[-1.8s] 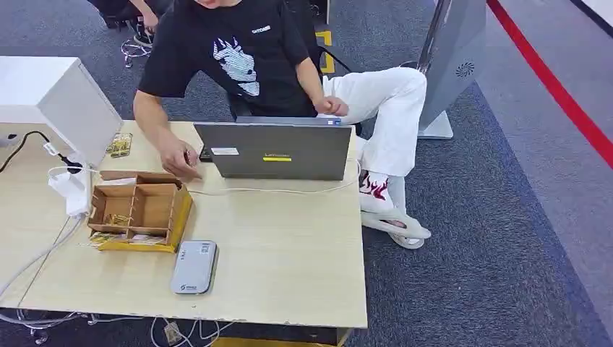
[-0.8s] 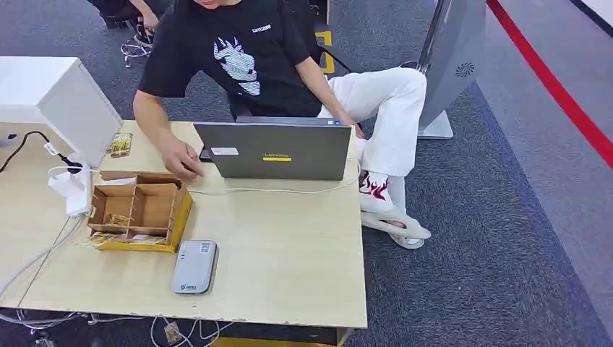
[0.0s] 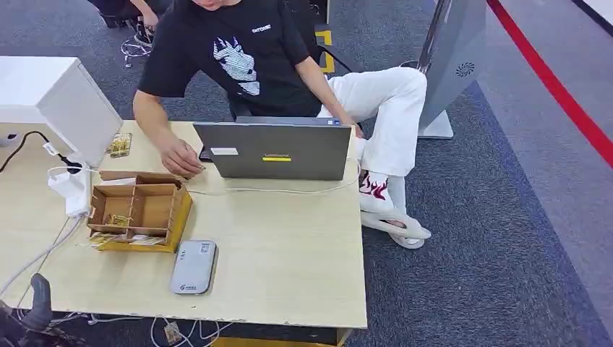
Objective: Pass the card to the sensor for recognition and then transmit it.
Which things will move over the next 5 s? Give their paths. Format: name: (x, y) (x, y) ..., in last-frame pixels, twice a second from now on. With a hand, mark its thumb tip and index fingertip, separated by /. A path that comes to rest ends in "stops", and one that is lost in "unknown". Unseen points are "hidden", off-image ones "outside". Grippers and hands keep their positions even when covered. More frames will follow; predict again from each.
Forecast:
yellow printed card: (120, 145) (118, 151) (119, 162) (132, 191) (146, 220) (153, 226) (187, 249) (199, 268) (199, 271) (189, 238) (168, 201)
grey robot hand: (37, 277)/(1, 303) (71, 255)/(9, 251) (102, 237)/(26, 210) (125, 237)/(79, 212) (149, 237)/(132, 213) (157, 231)/(152, 219) (197, 253)/(195, 240) (205, 271)/(205, 258) (203, 275)/(203, 261) (192, 241)/(189, 229) (171, 211)/(170, 196)
human hand on the left: (200, 164)/(202, 172) (151, 156)/(142, 163) (113, 156)/(95, 161) (121, 182)/(103, 188) (129, 208)/(111, 215) (132, 211)/(116, 218) (151, 157)/(141, 163) (151, 151)/(144, 156) (153, 152)/(148, 157) (145, 147)/(152, 154) (134, 153)/(133, 160)

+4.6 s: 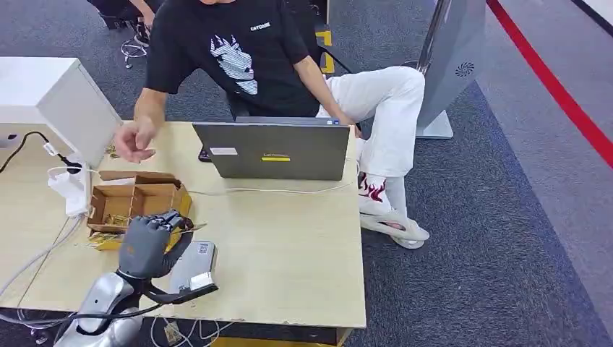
yellow printed card: (187, 229) (164, 194) (147, 167) (155, 166) stops
pale printed card: (108, 238) hidden hidden hidden (108, 238) (108, 238) (108, 238) (119, 238) (130, 238) (134, 232) (126, 214)
grey robot hand: (189, 232)/(185, 220) (166, 206)/(167, 190) (153, 192)/(156, 169) (177, 228)/(174, 190) (193, 249)/(186, 203) (180, 268)/(176, 222) (147, 263)/(144, 214) (146, 255)/(143, 220) (145, 248)/(143, 227) (141, 237)/(139, 225) (131, 220)/(129, 210)
human hand on the left: (143, 146)/(152, 153) (132, 154)/(128, 161) (125, 159)/(111, 166) (135, 150)/(125, 159) (129, 166)/(86, 170) (129, 170)/(114, 180) (127, 170)/(117, 178) (127, 170)/(117, 178) (127, 170)/(117, 178) (124, 169)/(122, 179) (116, 167)/(136, 181)

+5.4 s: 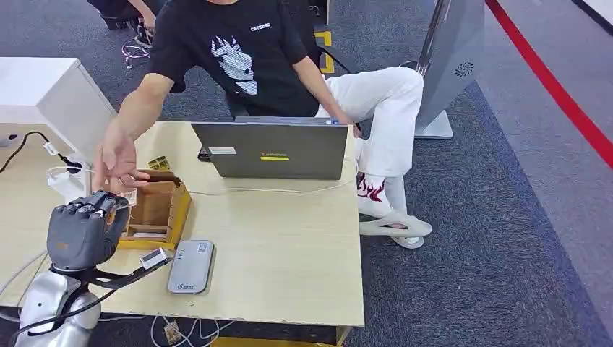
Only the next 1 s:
pale printed card: (120, 199) (121, 173) (130, 137)
grey robot hand: (124, 206)/(121, 198) (125, 207)/(115, 184) (131, 212)/(113, 168)
human hand on the left: (110, 166)/(147, 183) (112, 169)/(110, 175) (108, 146)/(119, 154)
human hand on the right: (348, 131)/(359, 137) (343, 130)/(355, 135) (336, 127)/(348, 132)

